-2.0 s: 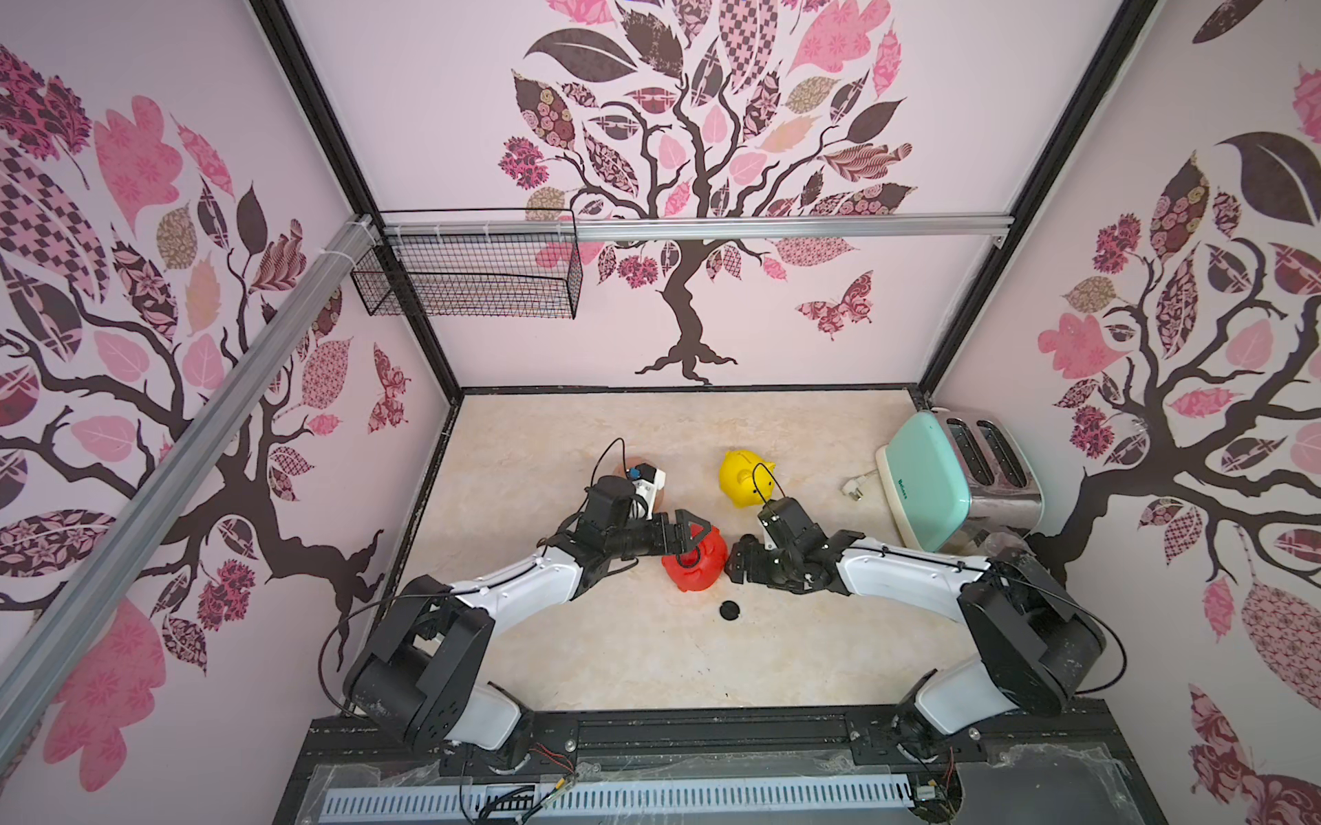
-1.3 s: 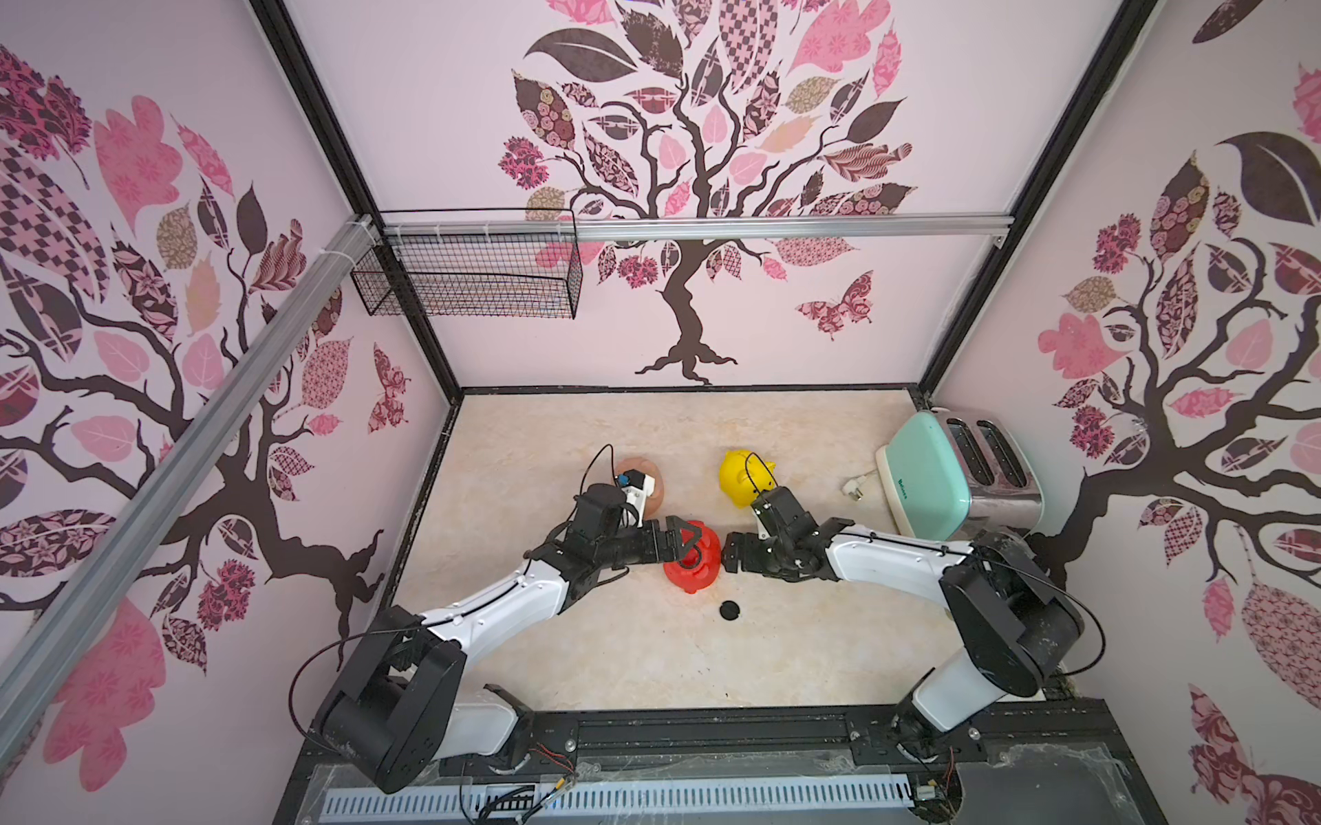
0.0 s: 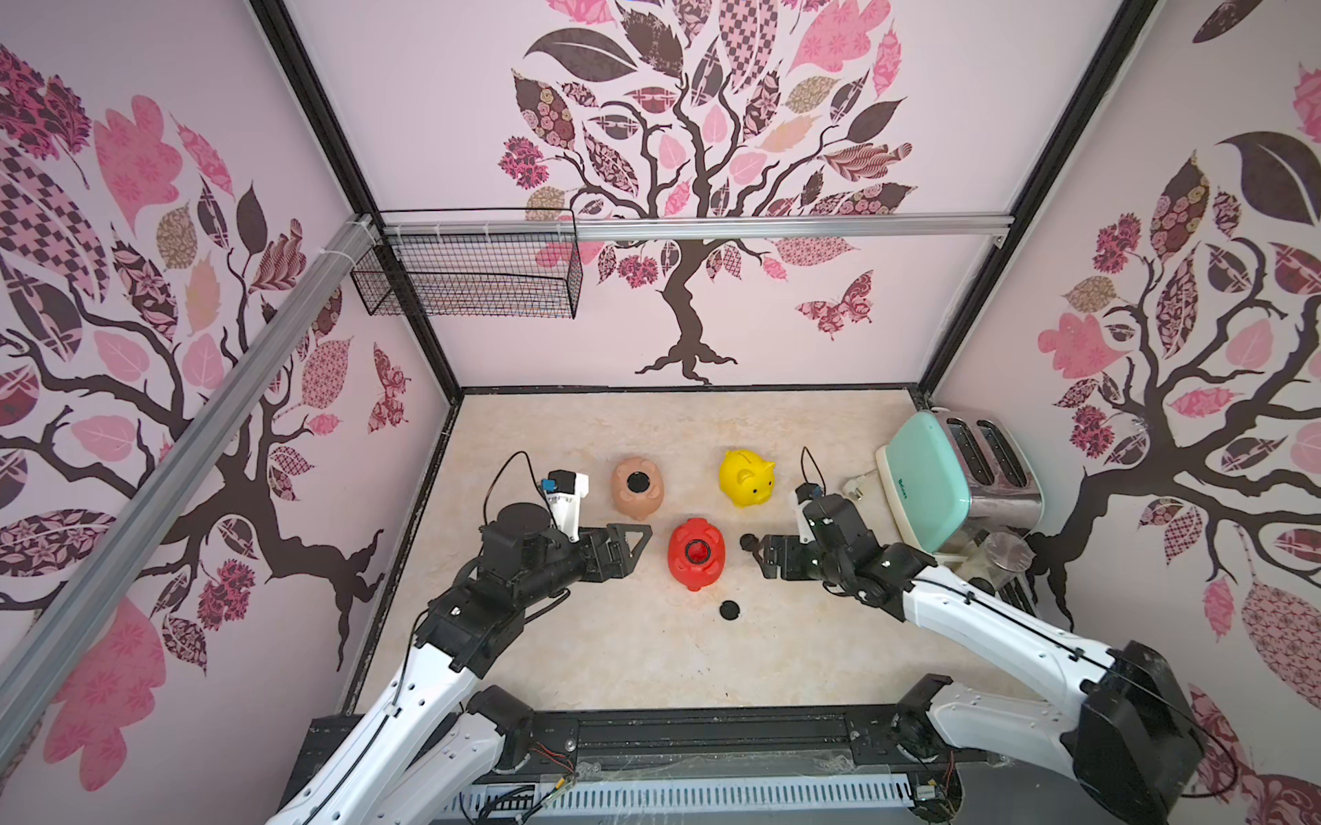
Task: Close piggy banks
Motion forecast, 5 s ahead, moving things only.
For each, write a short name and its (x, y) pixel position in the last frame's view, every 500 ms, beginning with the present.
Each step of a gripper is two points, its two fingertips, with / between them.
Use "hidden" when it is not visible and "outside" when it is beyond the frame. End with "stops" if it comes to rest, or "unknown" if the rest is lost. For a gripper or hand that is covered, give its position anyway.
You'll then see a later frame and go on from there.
black round plug: (729, 610) (729, 610) (729, 610) (729, 610) (729, 610) (731, 612) (746, 622) (763, 623) (772, 623) stops
robot's left gripper: (609, 533)/(649, 532) (550, 549)/(598, 558) stops
robot's right gripper: (754, 552)/(795, 552) (740, 596)/(763, 595) (721, 609)/(741, 608) (716, 608)/(733, 607) (715, 609)/(732, 608) (720, 613)/(739, 612) (737, 625)/(757, 624) (758, 626)/(781, 626) (766, 614)/(784, 612) (772, 621)/(783, 620) (773, 625)/(780, 624)

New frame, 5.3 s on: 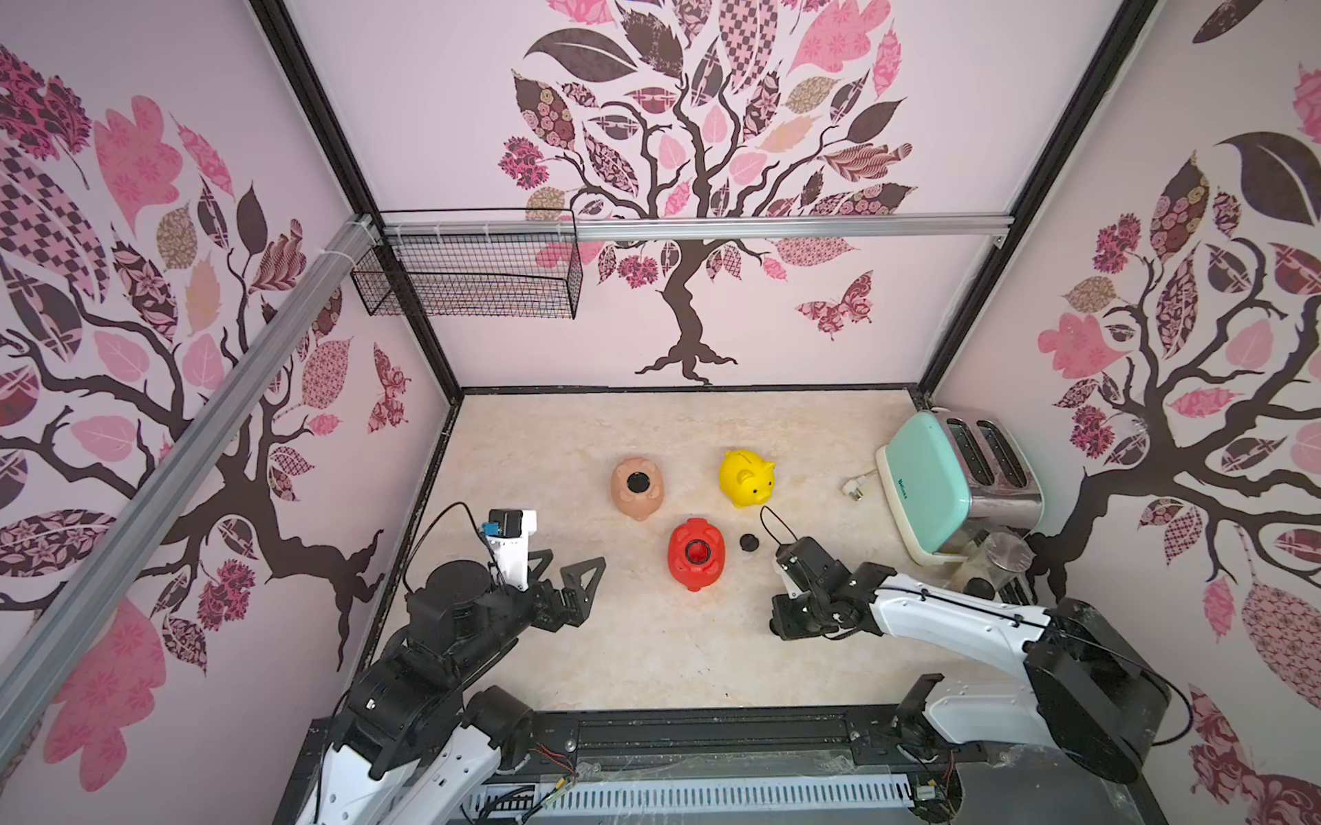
black round plug: (780, 627) hidden hidden hidden hidden hidden hidden hidden hidden hidden (698, 557)
robot's left gripper: (554, 554)/(603, 563) (554, 555)/(604, 563) (555, 555)/(605, 564) (556, 557)/(606, 566) (555, 557)/(605, 566) (557, 557)/(606, 567) (561, 553)/(610, 556) (598, 549)/(639, 544) (609, 557)/(645, 549) (629, 557)/(659, 549) (633, 557)/(661, 548)
robot's right gripper: (774, 626)/(781, 626) (777, 621)/(782, 620) (778, 615)/(779, 615) (780, 612)/(781, 612) (784, 612)/(785, 612) (784, 610)/(785, 610) (786, 612)/(787, 612) (784, 589)/(785, 589) (747, 544)/(747, 545) (712, 541)/(713, 541) (699, 551)/(700, 551)

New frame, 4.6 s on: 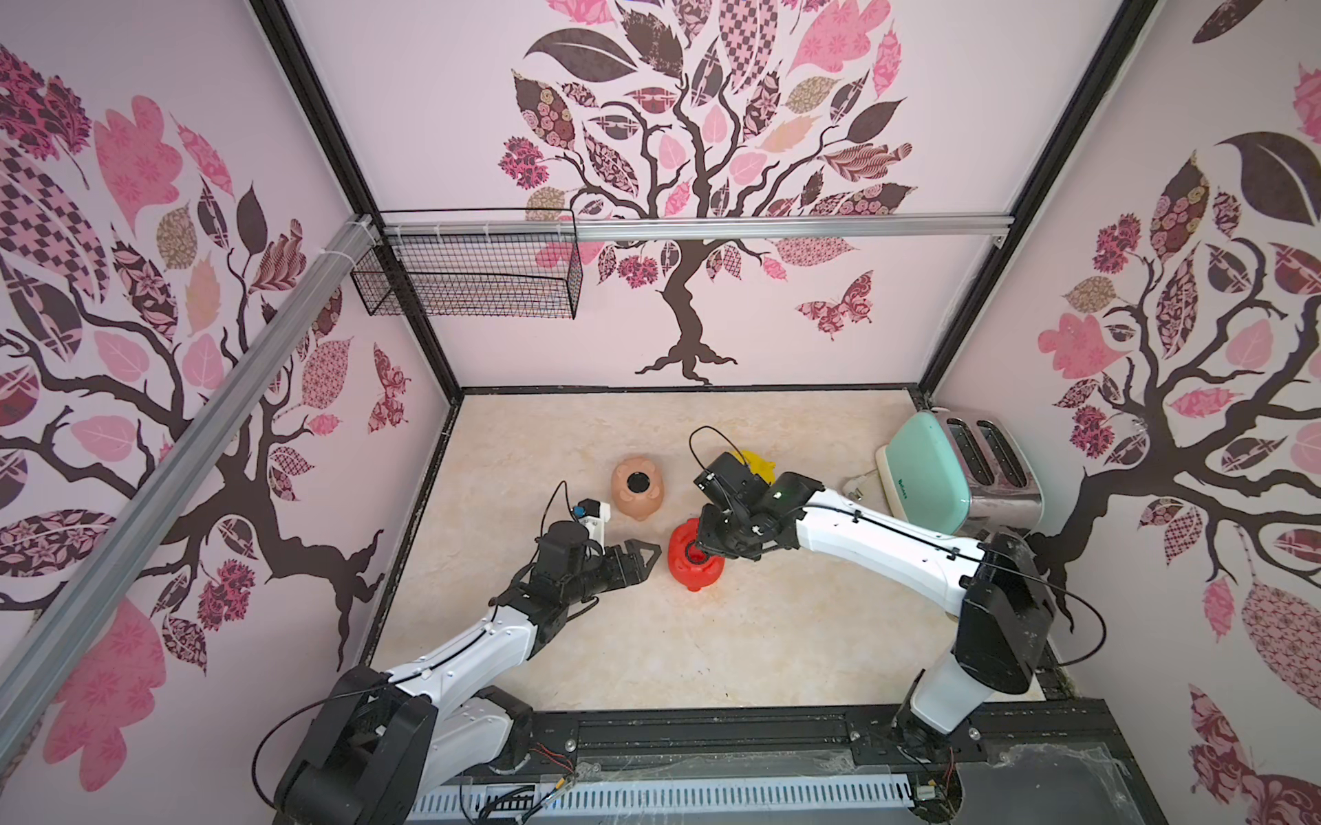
robot's left gripper: (631, 558)/(660, 550) (633, 557)/(660, 549) (632, 558)/(660, 550) (633, 559)/(661, 551) (633, 559)/(661, 551) (635, 555)/(665, 546) (654, 541)/(686, 532) (665, 541)/(695, 531) stops

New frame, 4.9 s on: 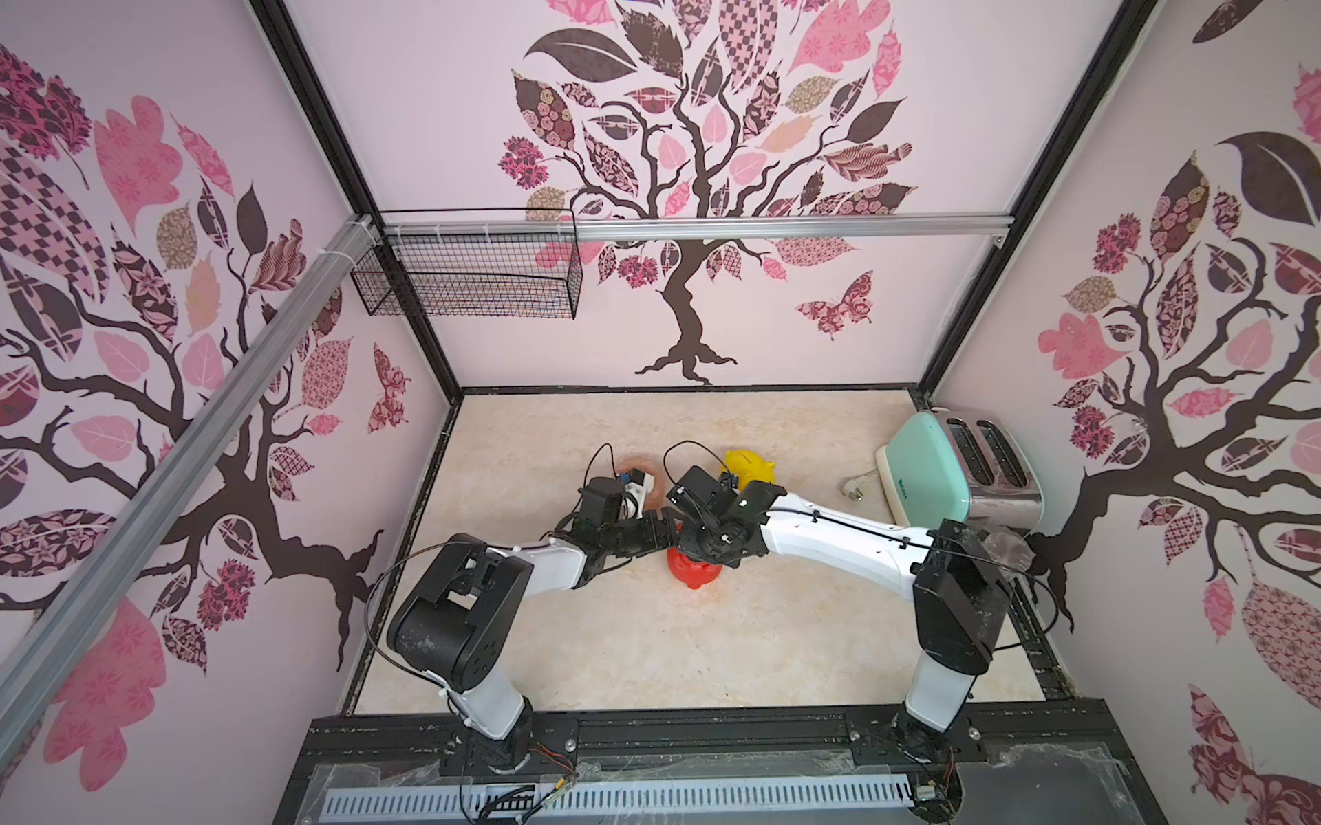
robot's left gripper: (671, 533)/(695, 524) (669, 531)/(693, 522) (669, 530)/(692, 521) (669, 530)/(692, 522) (669, 531)/(692, 522) (669, 531)/(692, 522) (663, 534)/(688, 525) (642, 512)/(670, 505) (555, 538)/(600, 536) (532, 557)/(582, 556) (531, 556)/(581, 555)
robot's right gripper: (696, 550)/(697, 550) (688, 549)/(688, 550) (686, 550)/(687, 550) (689, 548)/(690, 548) (690, 549)/(692, 550) (694, 548)/(701, 554) (728, 529)/(737, 534) (774, 520)/(801, 524) (802, 552)/(838, 550) (784, 556)/(833, 545) (756, 496)/(807, 489)

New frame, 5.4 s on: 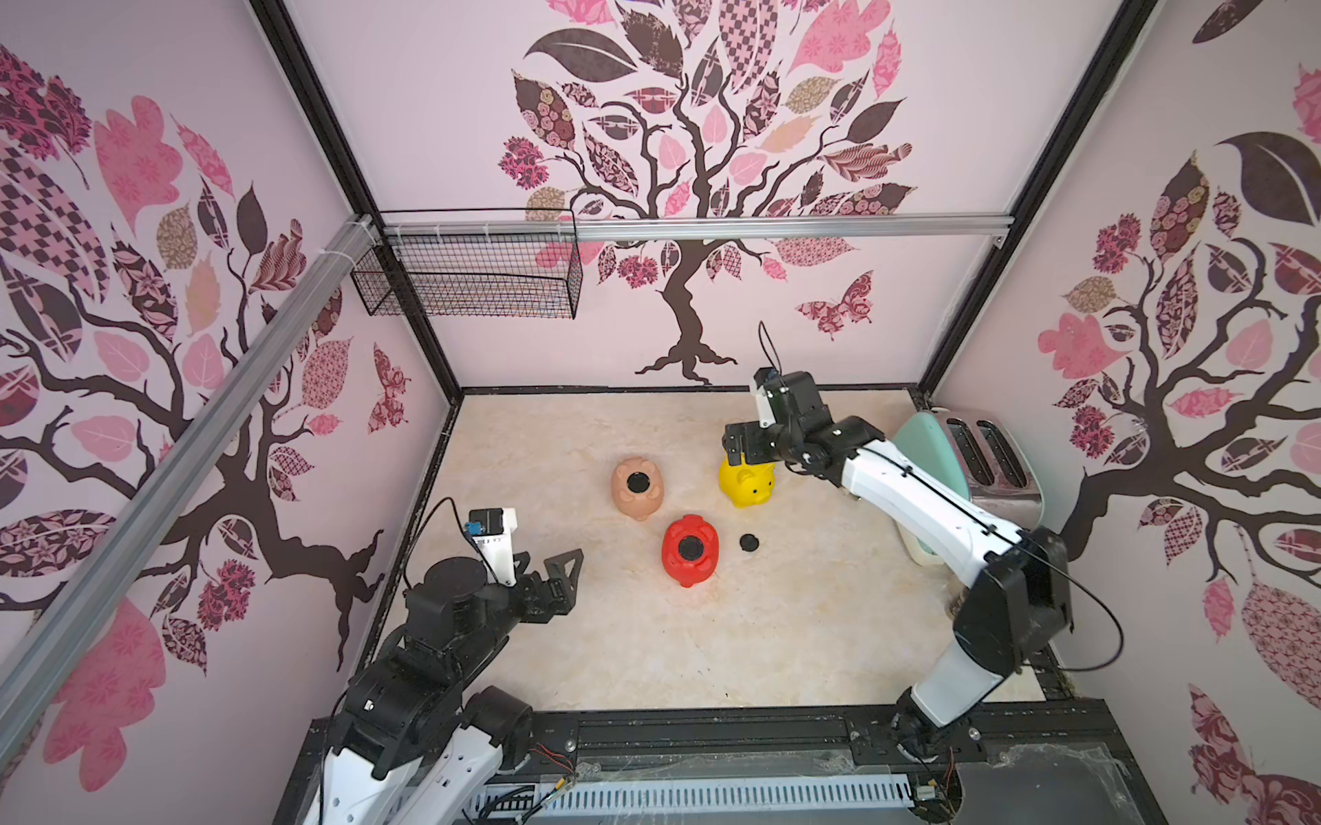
yellow piggy bank: (747, 476) (747, 476) (747, 476) (756, 478) (776, 475) stops
robot's right gripper: (722, 441)/(769, 434) (710, 447)/(754, 437) (716, 463)/(759, 451) (730, 464)/(773, 454) (751, 458)/(795, 453) (759, 439)/(806, 434) (788, 445)/(826, 453) (795, 457)/(823, 467) (794, 460)/(816, 468) (789, 461)/(806, 469) (786, 461)/(800, 468)

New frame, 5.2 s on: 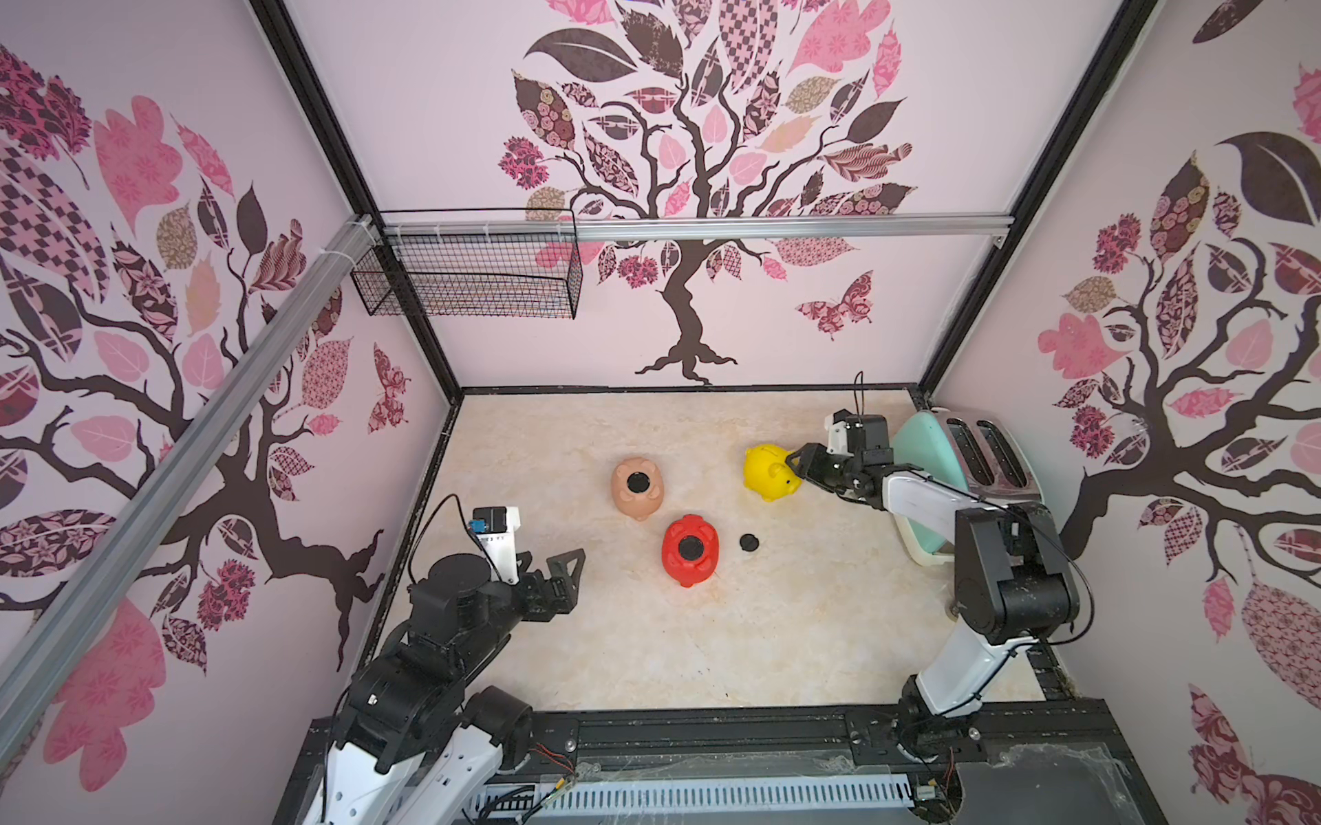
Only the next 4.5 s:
robot's right gripper: (785, 460)/(800, 468) (776, 454)/(802, 461) (770, 448)/(795, 452) (766, 434)/(791, 437) (764, 439)/(783, 443) (770, 444)/(785, 450) (770, 446)/(787, 457) (775, 446)/(788, 455) (784, 443)/(795, 452) (795, 462)/(806, 473)

